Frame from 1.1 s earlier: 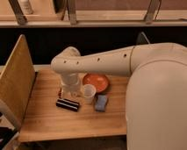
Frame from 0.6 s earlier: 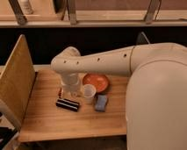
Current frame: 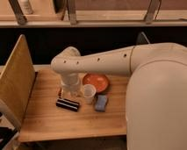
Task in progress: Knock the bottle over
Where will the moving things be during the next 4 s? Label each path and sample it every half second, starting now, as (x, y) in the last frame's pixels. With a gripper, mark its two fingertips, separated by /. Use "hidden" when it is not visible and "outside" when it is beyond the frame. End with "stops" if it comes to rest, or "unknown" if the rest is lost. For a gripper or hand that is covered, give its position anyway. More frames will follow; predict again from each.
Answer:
robot's right gripper: (65, 98)/(83, 96) (66, 98)/(82, 97) (72, 98)/(76, 97) (67, 103)/(68, 103) (59, 101)/(60, 101) (57, 95)/(58, 95) (63, 85)/(64, 85) (77, 75)/(78, 75) (83, 68)/(84, 68)

